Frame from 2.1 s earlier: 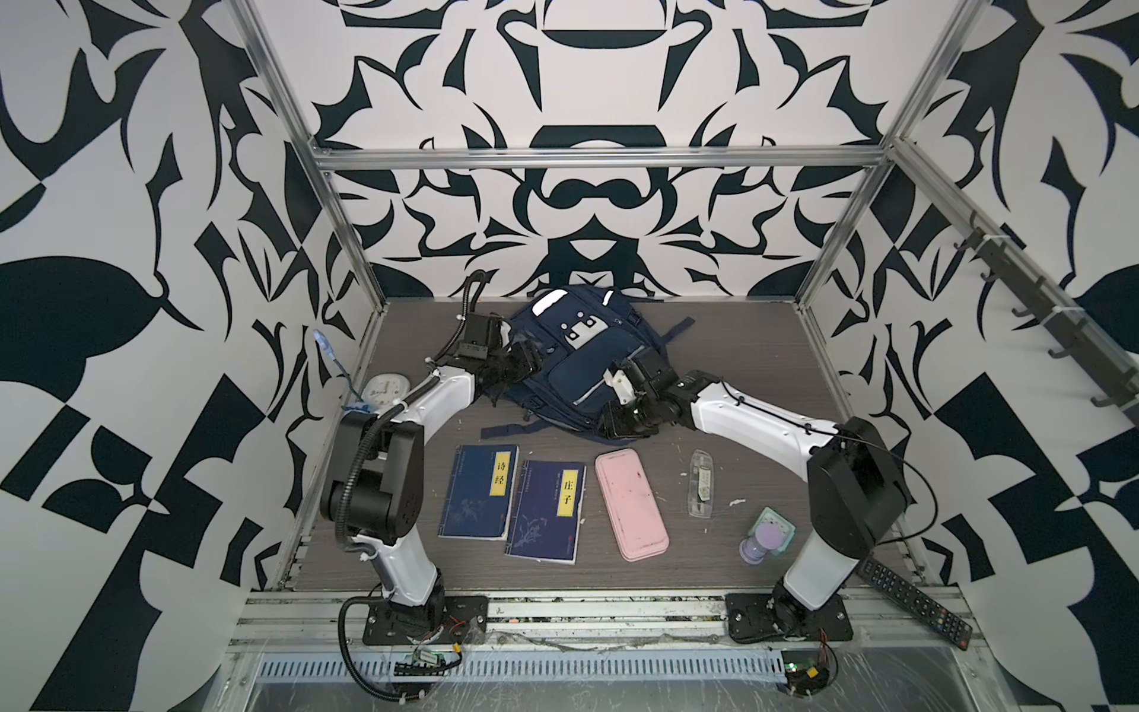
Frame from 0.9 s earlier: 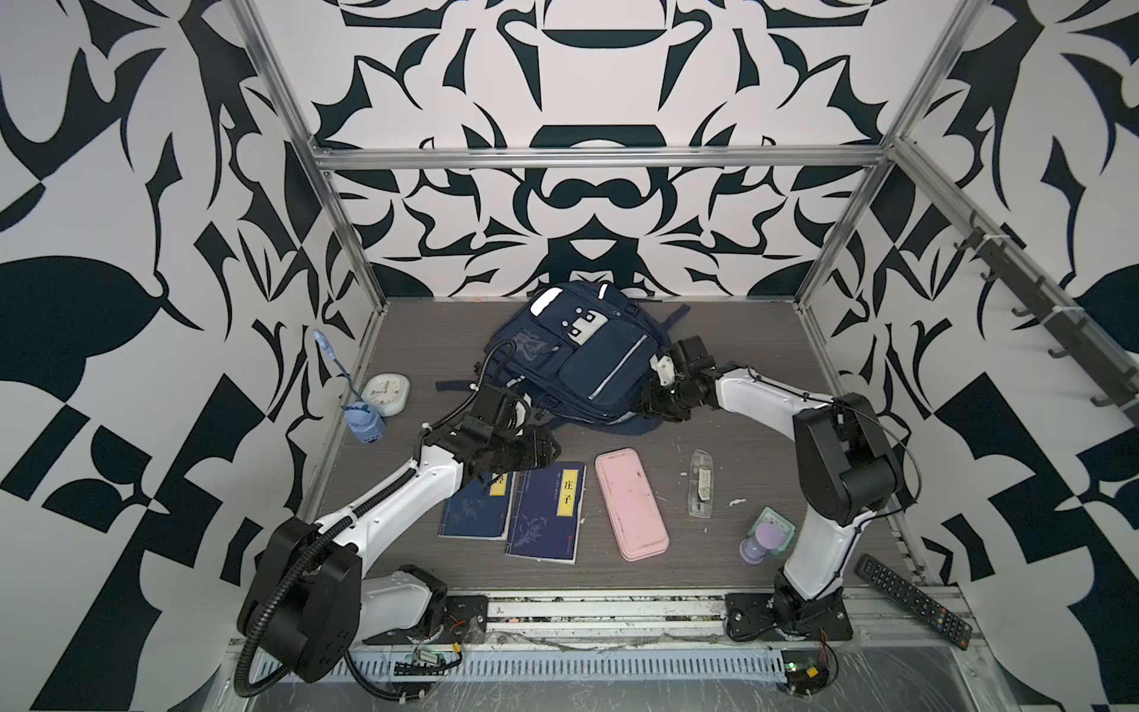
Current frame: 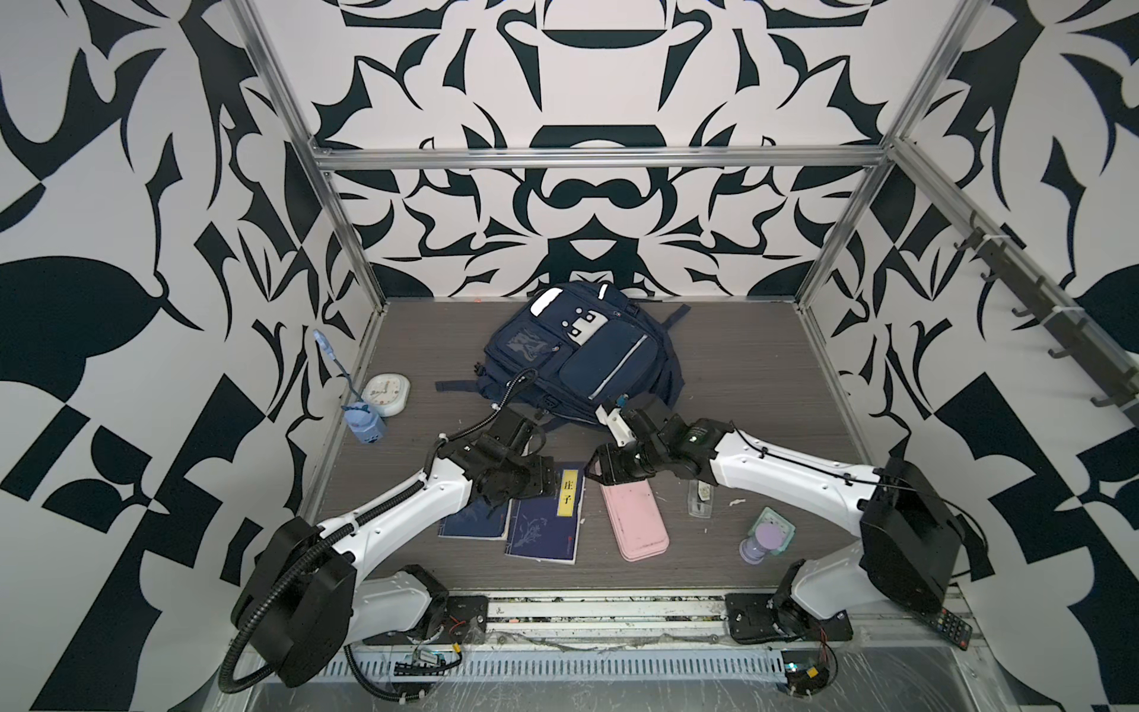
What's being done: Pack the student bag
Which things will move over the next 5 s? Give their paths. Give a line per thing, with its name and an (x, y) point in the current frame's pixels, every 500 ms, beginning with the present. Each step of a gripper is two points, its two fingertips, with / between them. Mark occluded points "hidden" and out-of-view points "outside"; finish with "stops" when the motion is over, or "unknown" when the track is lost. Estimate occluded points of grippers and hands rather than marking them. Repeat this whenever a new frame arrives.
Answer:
indigo book with yellow label: (546, 511) (546, 511) (546, 512) (550, 512) (556, 511) (558, 509) (558, 506) (557, 502) (562, 479) (568, 452) (573, 427)
left gripper: (552, 493)/(555, 479) (543, 501)/(548, 488) (539, 503)/(545, 491) (538, 505)/(542, 493) (539, 508)/(541, 495) (540, 506)/(541, 494) (541, 498)/(542, 488) (543, 491)/(543, 481) (548, 466)/(548, 458) (553, 440)/(553, 432) (559, 415)/(559, 408)
right gripper: (591, 479)/(587, 466) (583, 502)/(579, 490) (581, 505)/(577, 492) (582, 501)/(578, 489) (584, 497)/(579, 485) (585, 495)/(579, 482) (583, 494)/(577, 481) (580, 493)/(575, 481) (584, 472)/(580, 461) (588, 448)/(587, 438) (593, 425)/(593, 416)

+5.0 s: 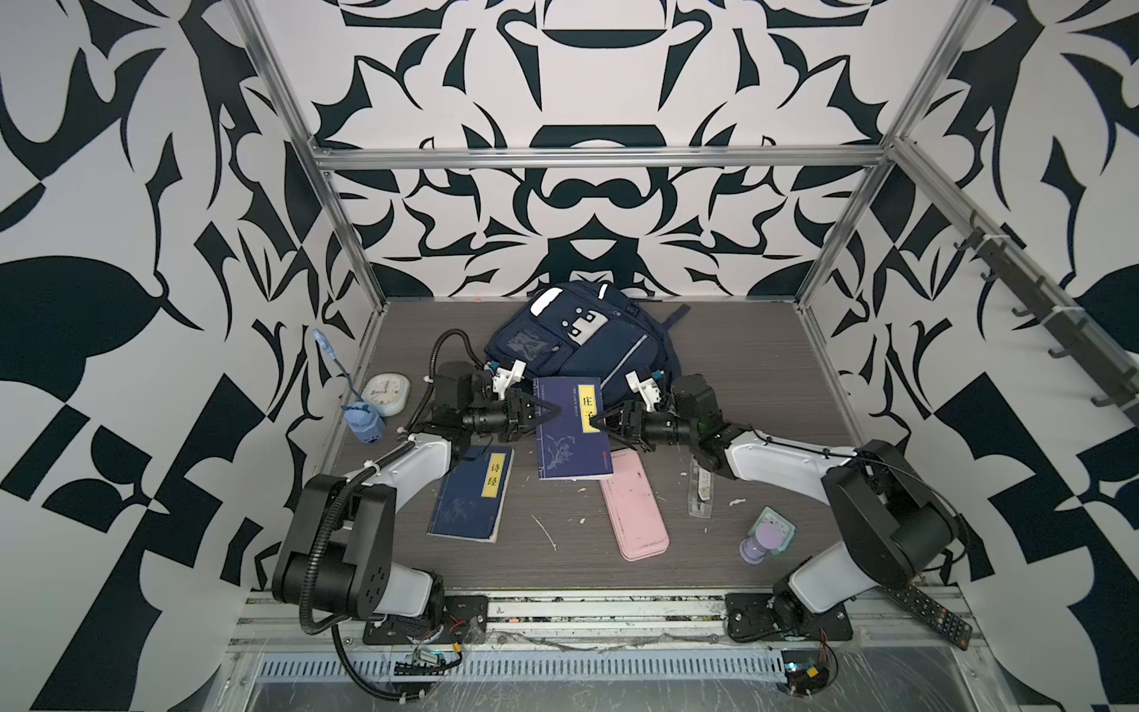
indigo book with yellow label: (573, 427) (573, 426) (581, 422) (617, 410) (687, 388) (704, 404) (701, 406) (701, 406) (698, 403) (683, 392) (644, 376)
left gripper: (559, 415)/(559, 408) (559, 413)/(559, 406) (554, 415)/(554, 398) (564, 409)/(565, 387) (598, 393)/(602, 377) (621, 410)/(631, 400) (621, 412)/(633, 404) (622, 405)/(631, 400) (609, 374)/(615, 369) (595, 348)/(600, 340) (597, 343)/(600, 336)
right gripper: (593, 425)/(593, 417) (591, 419)/(591, 412) (598, 414)/(598, 407) (633, 403)/(633, 396) (704, 384)/(704, 377) (722, 399)/(722, 392) (719, 401)/(719, 393) (718, 401)/(718, 394) (716, 398)/(716, 391) (701, 388)/(701, 380) (658, 370)/(658, 363)

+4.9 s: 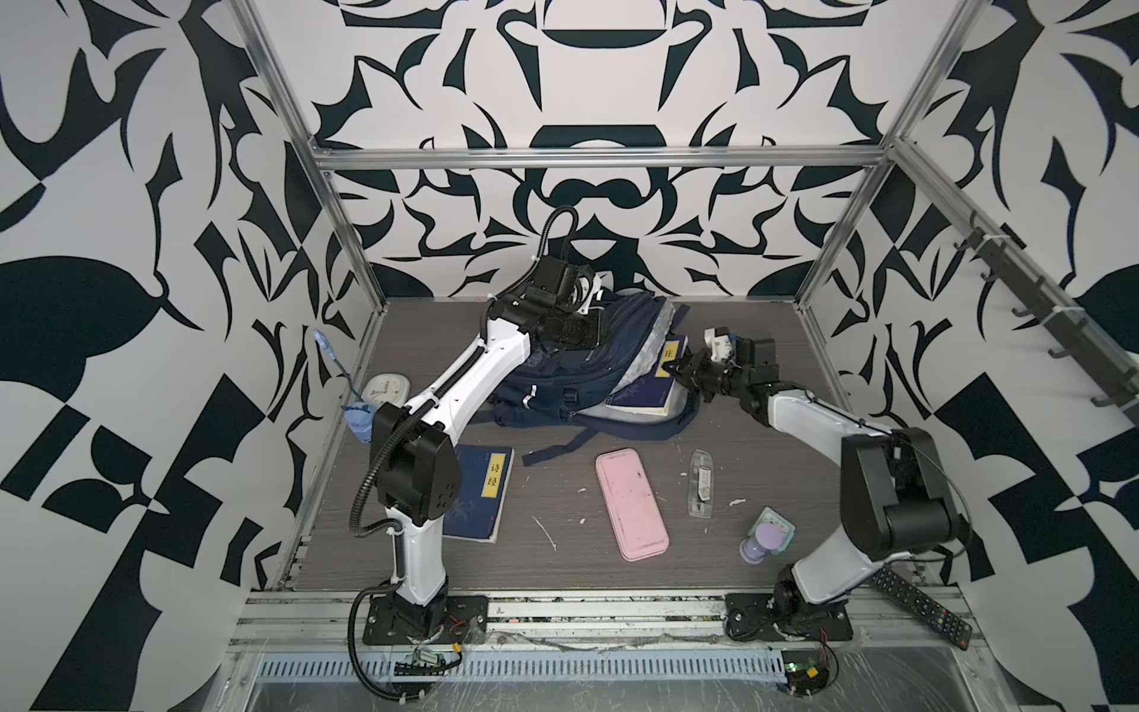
left gripper: (598, 344)/(602, 336) (593, 342)/(596, 335) (593, 342)/(596, 335) (594, 342)/(598, 335) (601, 345)/(605, 337) (600, 361)/(605, 352) (541, 391)/(542, 375) (488, 429)/(481, 412) (465, 458)/(465, 443) (458, 469)/(462, 454) (475, 472)/(480, 458)
right gripper: (664, 370)/(664, 363) (637, 368)/(637, 361) (623, 376)/(623, 368) (637, 373)/(638, 363) (658, 378)/(660, 365) (675, 396)/(677, 382) (630, 434)/(630, 422) (578, 457)/(576, 445) (557, 475)/(552, 463) (548, 485)/(543, 473) (542, 490)/(539, 476)

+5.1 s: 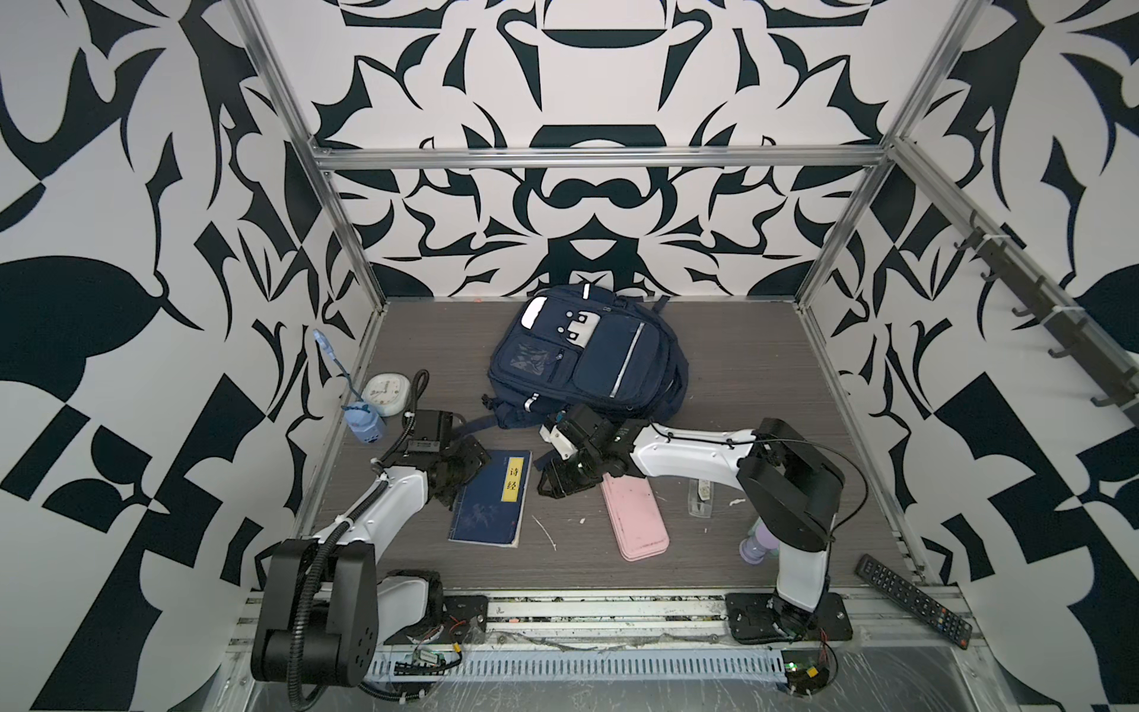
blue book with yellow label: (491, 497) (507, 502) (507, 502) (507, 502) (509, 500) (517, 498) (526, 497) (534, 495) (536, 497) (539, 472) (548, 434)
left gripper: (479, 473)/(484, 459) (504, 482)/(511, 468) (513, 484)/(520, 470) (498, 481)/(504, 466) (502, 479)/(507, 466) (504, 482)/(507, 469) (505, 485)/(506, 472) (507, 488)/(505, 475) (513, 488)/(511, 475) (513, 460)/(511, 452) (527, 419)/(526, 412)
right gripper: (541, 491)/(537, 477) (546, 495)/(541, 482) (546, 495)/(541, 482) (546, 491)/(541, 479) (545, 486)/(539, 473) (548, 481)/(542, 469) (550, 475)/(545, 464) (553, 470)/(548, 459) (552, 470)/(546, 459) (567, 455)/(563, 442) (592, 423)/(591, 409)

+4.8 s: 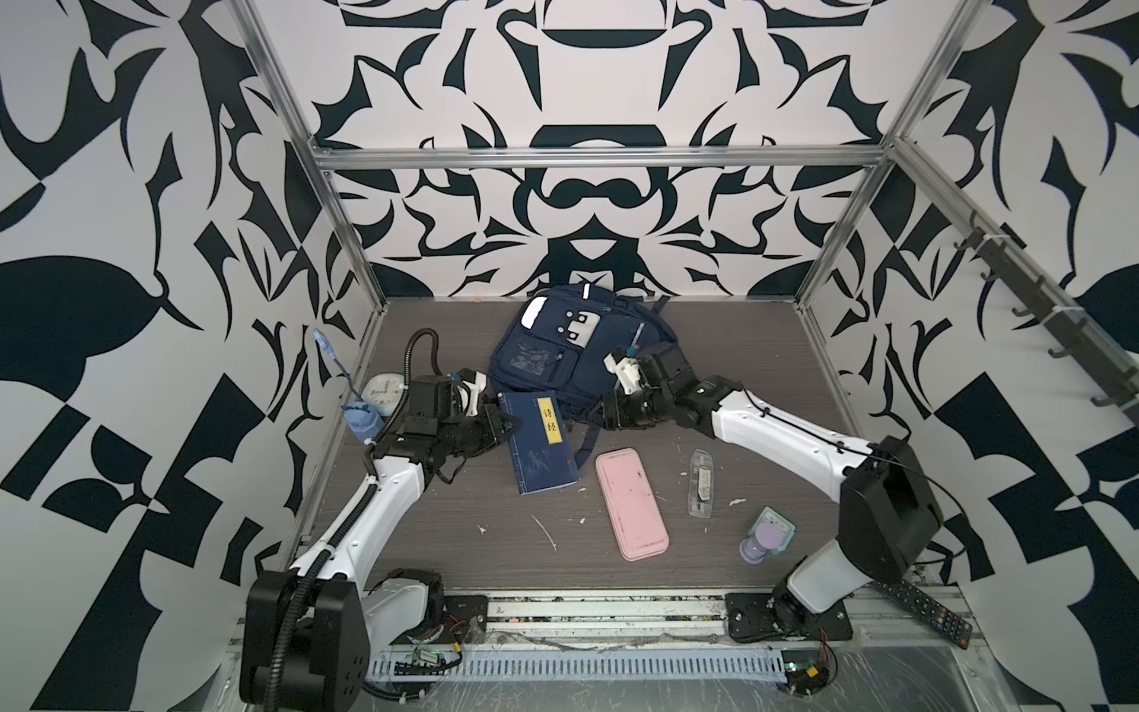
blue book with yellow label: (539, 441) (562, 422) (564, 418) (565, 421) (566, 423) (596, 407) (675, 384) (715, 395) (717, 399) (708, 394) (701, 390)
left gripper: (518, 427)/(516, 420) (541, 408)/(541, 401) (543, 404)/(543, 397) (544, 406)/(544, 399) (544, 409)/(544, 402) (537, 398)/(535, 378) (578, 390)/(580, 372) (635, 402)/(644, 390) (635, 402)/(644, 397) (617, 369)/(623, 362) (600, 341)/(606, 334)
right gripper: (589, 424)/(587, 411) (596, 422)/(596, 406) (582, 411)/(582, 402) (584, 417)/(584, 409) (585, 423)/(585, 415) (614, 409)/(614, 402) (687, 388)/(687, 381) (723, 401)/(723, 393) (726, 404)/(726, 397) (718, 399)/(718, 392) (704, 393)/(704, 386)

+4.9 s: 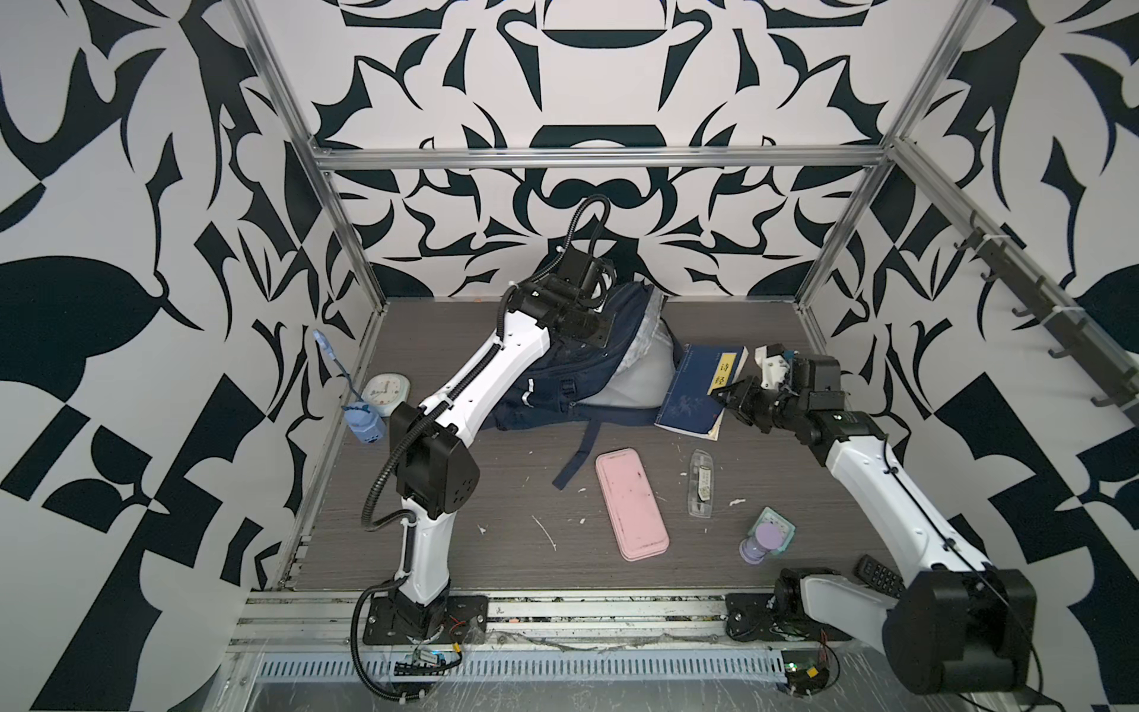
left gripper: (602, 342)/(607, 335) (596, 340)/(601, 333) (591, 338)/(594, 331) (585, 339)/(588, 332) (582, 340)/(586, 333) (582, 340)/(585, 333) (580, 340)/(584, 333) (580, 340)/(584, 333) (583, 341)/(587, 334) (586, 343)/(590, 336) (608, 356)/(613, 349)
right gripper: (712, 395)/(712, 388) (670, 384)/(670, 376) (628, 372)/(628, 365) (620, 376)/(620, 369) (622, 376)/(621, 368) (630, 375)/(626, 366) (621, 380)/(618, 371) (622, 381)/(619, 372) (626, 384)/(623, 373) (629, 387)/(629, 375) (658, 416)/(657, 404)

